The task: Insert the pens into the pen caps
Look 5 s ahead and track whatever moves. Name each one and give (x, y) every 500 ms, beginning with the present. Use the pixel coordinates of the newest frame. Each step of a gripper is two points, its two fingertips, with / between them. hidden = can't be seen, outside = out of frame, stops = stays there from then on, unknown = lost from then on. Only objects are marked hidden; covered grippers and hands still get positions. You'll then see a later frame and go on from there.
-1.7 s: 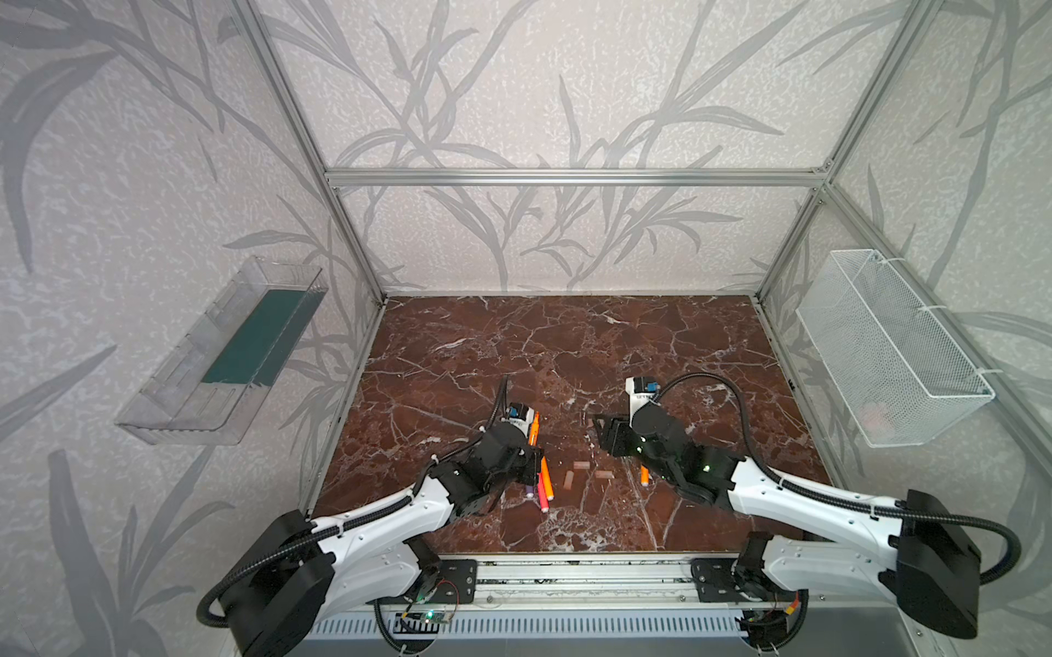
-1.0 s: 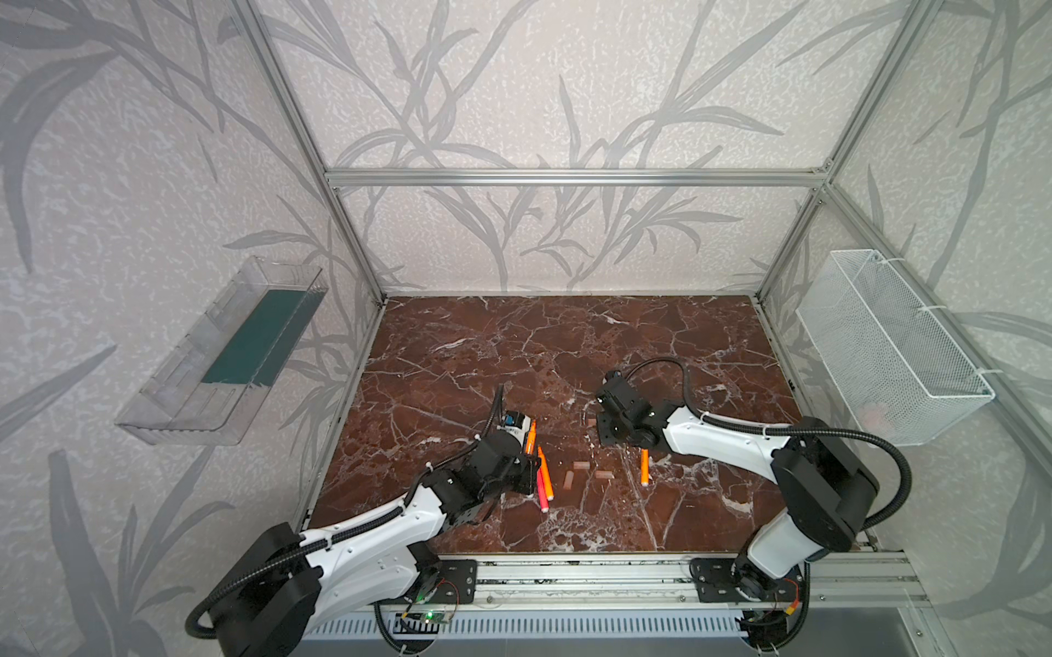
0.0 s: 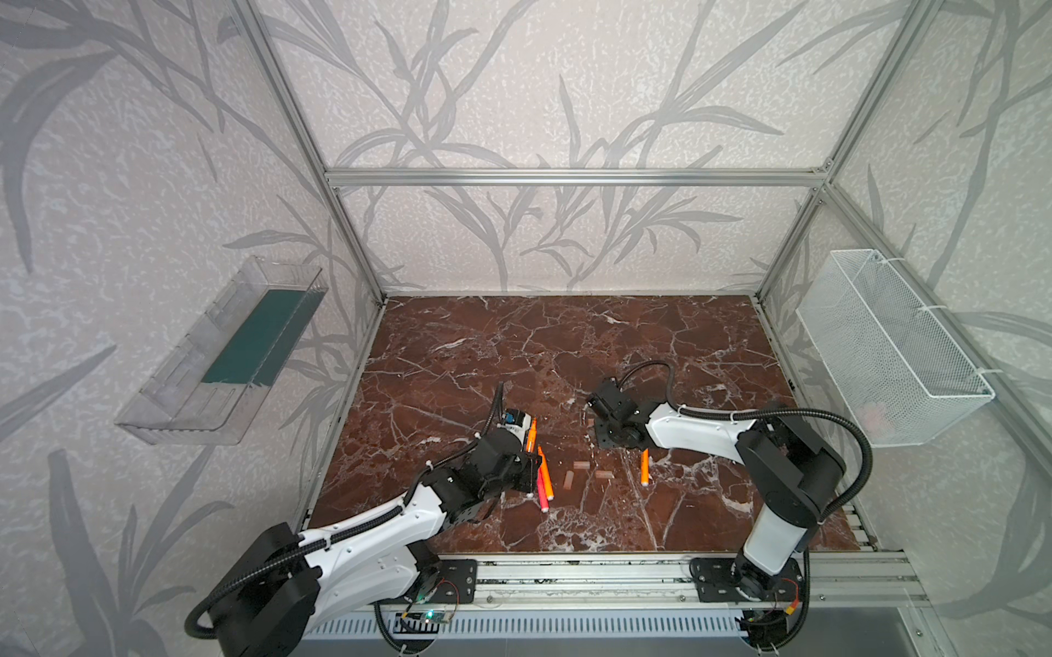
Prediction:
orange pen: (529, 440) (530, 440) (531, 440) (531, 440) (531, 440) (531, 439) (546, 439) (585, 441) (602, 441) stops
left gripper: (523, 455)/(534, 457) (524, 455)/(535, 457) (524, 455)/(536, 457) (524, 455)/(536, 457) (524, 455)/(536, 457) (524, 454)/(536, 455) (539, 453)/(551, 456) (577, 453)/(590, 458) (594, 453)/(607, 458) stops
right gripper: (595, 425)/(598, 443) (602, 425)/(605, 443) (608, 425)/(612, 442) (608, 428)/(612, 441) (608, 430)/(612, 440) (608, 430)/(612, 439) (614, 424)/(617, 433) (630, 409)/(629, 418) (632, 403)/(630, 412) (624, 404)/(621, 412) (622, 405)/(618, 413)

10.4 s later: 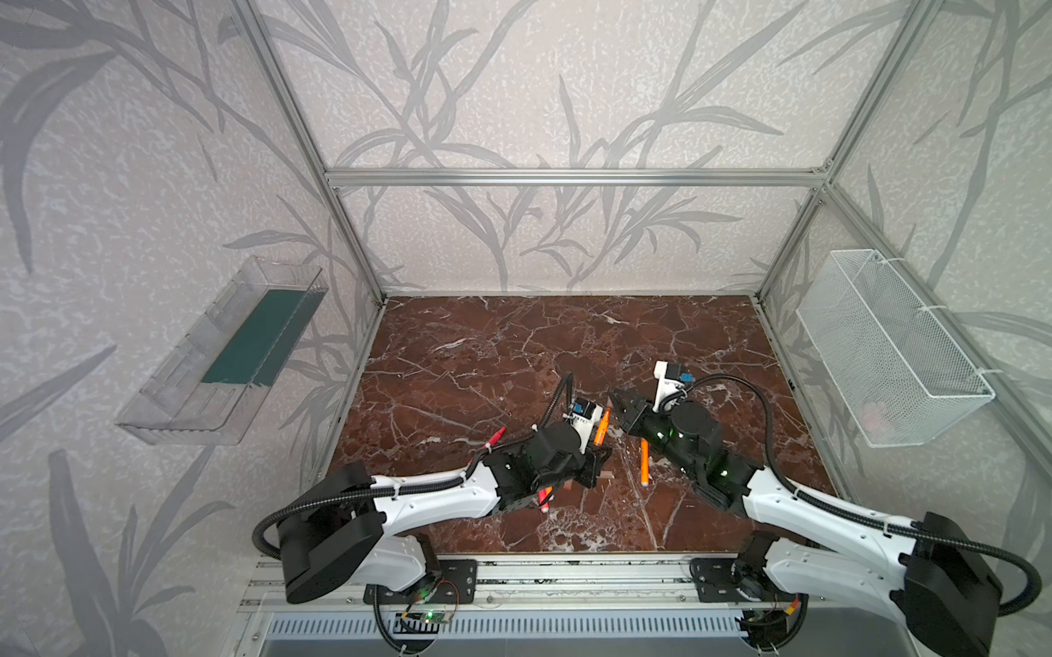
orange pen: (600, 432) (600, 430) (595, 434) (592, 438) (593, 435) (594, 431) (595, 432) (592, 428) (579, 431) stops
translucent pen cap: (613, 401) (610, 406) (603, 411) (599, 415) (600, 413) (603, 410) (602, 410) (600, 407) (588, 411) stops
left gripper: (592, 447)/(605, 452) (592, 445)/(605, 450) (588, 448)/(602, 453) (584, 451)/(598, 456) (585, 449)/(599, 454) (586, 446)/(601, 451) (587, 446)/(602, 451) (584, 443)/(599, 448) (570, 442)/(584, 447) stops
right gripper: (615, 394)/(610, 402) (612, 401)/(607, 409) (605, 406)/(600, 414) (602, 410)/(597, 419) (621, 411)/(613, 422) (623, 399)/(614, 414) (606, 395)/(599, 410) (601, 396)/(597, 412) (587, 398)/(585, 415) (588, 406)/(585, 422) (594, 415)/(588, 430)

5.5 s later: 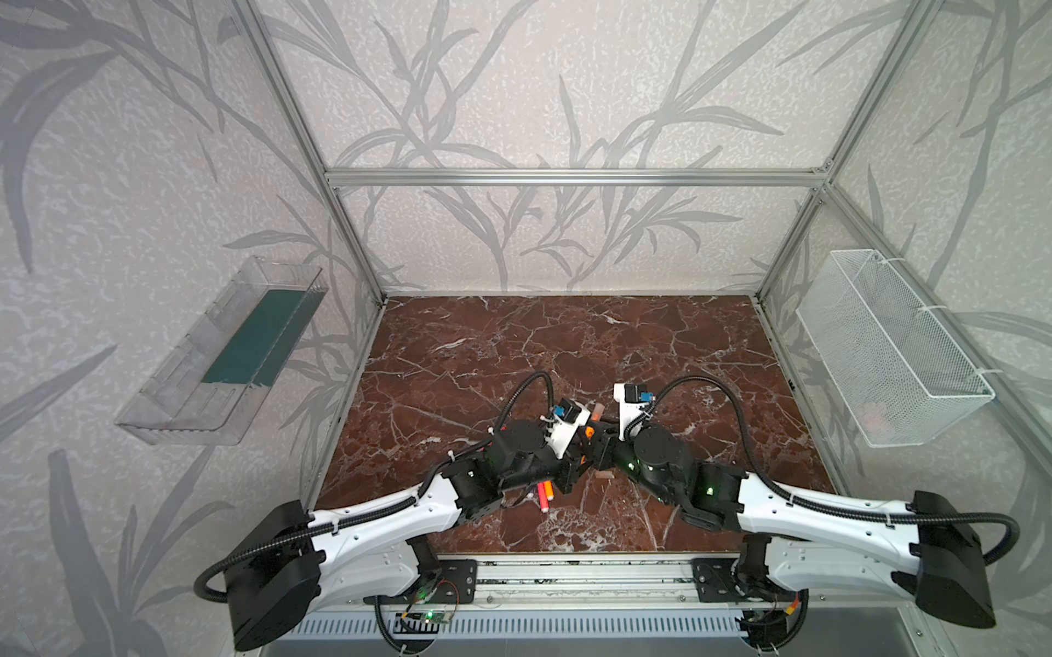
orange pen: (588, 432) (588, 432) (623, 440) (626, 452) (633, 458) stops
left gripper: (579, 443)/(590, 450) (577, 440)/(593, 450) (567, 442)/(590, 450) (520, 450)/(538, 454) (501, 453)/(519, 457) (488, 453)/(508, 455) (484, 453)/(504, 456) stops
right gripper: (600, 424)/(592, 439) (597, 424)/(588, 437) (625, 425)/(620, 435) (628, 441)/(618, 444) (636, 450)/(625, 452) (636, 450)/(625, 452) (637, 449)/(626, 450) (643, 447)/(626, 448) (644, 435)/(626, 437) (645, 434)/(630, 439) (645, 429)/(638, 441)

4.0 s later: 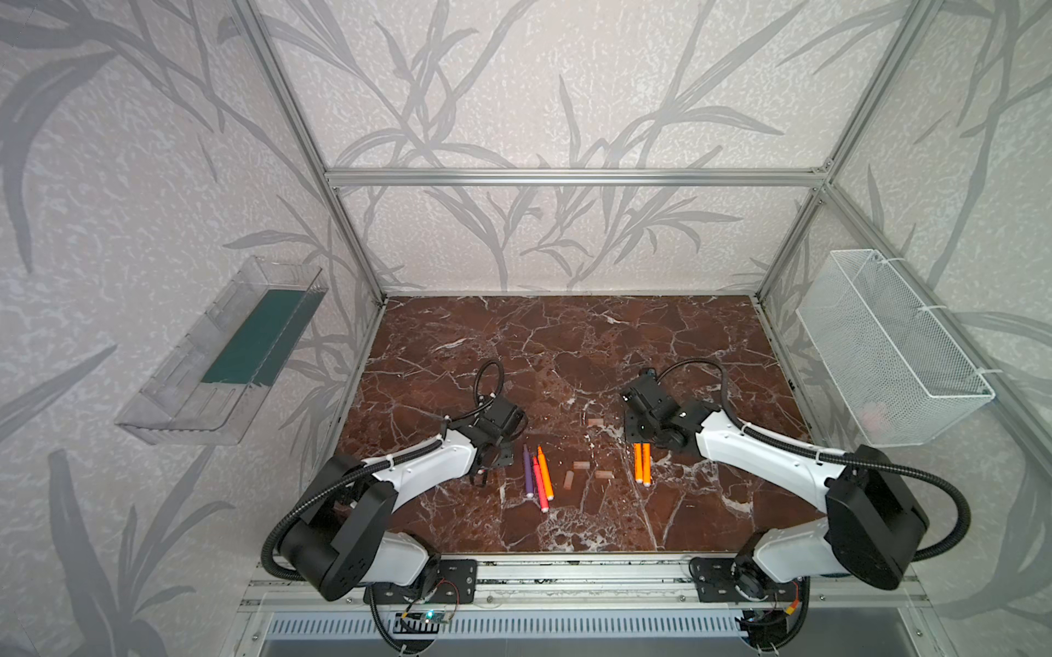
left gripper: (485, 447)/(505, 453) (486, 447)/(500, 452) (488, 447)/(498, 452) (496, 442)/(508, 445) (518, 442)/(530, 445) (538, 445)/(549, 448) (543, 448)/(554, 451) (544, 446)/(557, 450) (543, 443)/(556, 447) (539, 438)/(552, 441) (526, 436)/(539, 439)
right gripper: (644, 435)/(626, 437) (645, 434)/(630, 439) (645, 429)/(638, 441) (638, 414)/(643, 440) (593, 413)/(600, 435) (562, 416)/(568, 436) (556, 421)/(561, 440) (553, 422)/(558, 439) (554, 424)/(559, 440) (569, 422)/(576, 440) (586, 420)/(590, 440)

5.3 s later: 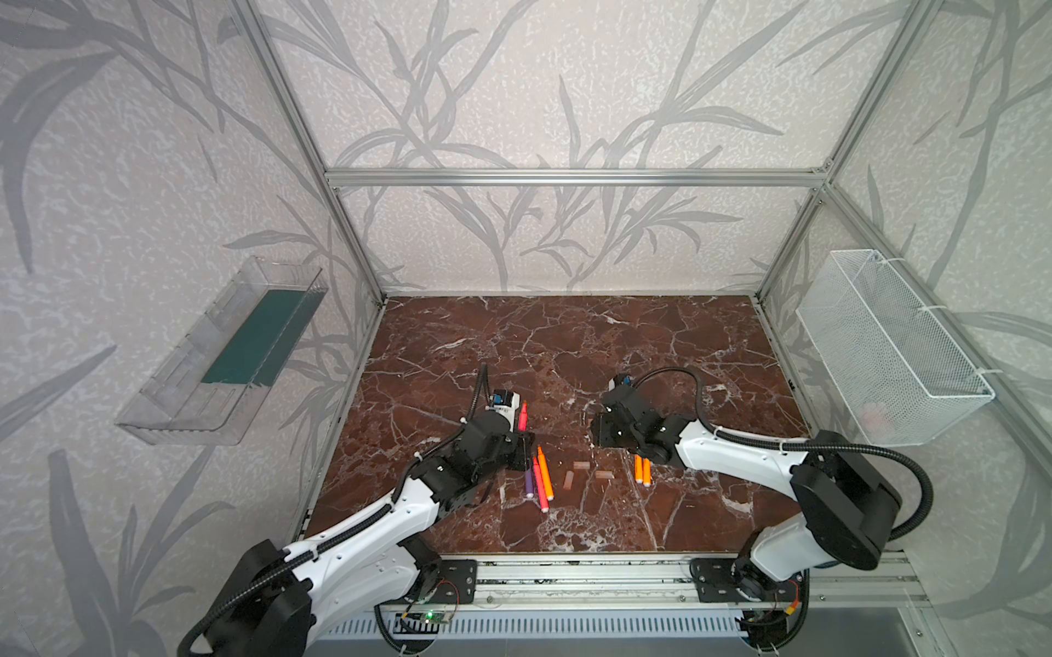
pink pen: (523, 424) (518, 424) (515, 424) (514, 424) (513, 425) (513, 426) (516, 427) (541, 439) (571, 445) (584, 447) (585, 446)
translucent pen cap: (592, 409) hidden hidden hidden hidden hidden hidden hidden (623, 409) (613, 406) (603, 406)
left gripper: (518, 435)/(531, 437) (513, 435)/(526, 437) (510, 435)/(523, 437) (509, 436)/(522, 438) (508, 437)/(521, 439) (508, 437)/(522, 439) (511, 439)/(524, 440) (534, 448)/(547, 452) (563, 458)/(576, 461) (577, 459)/(590, 462) (579, 457)/(592, 460)
right gripper: (597, 419)/(598, 440) (588, 418)/(591, 438) (581, 413)/(584, 432) (578, 405)/(582, 423) (579, 406)/(584, 419) (580, 410)/(585, 419) (587, 417)/(590, 425) (610, 417)/(612, 427) (623, 409)/(620, 418) (615, 401)/(610, 409) (604, 401)/(599, 410)

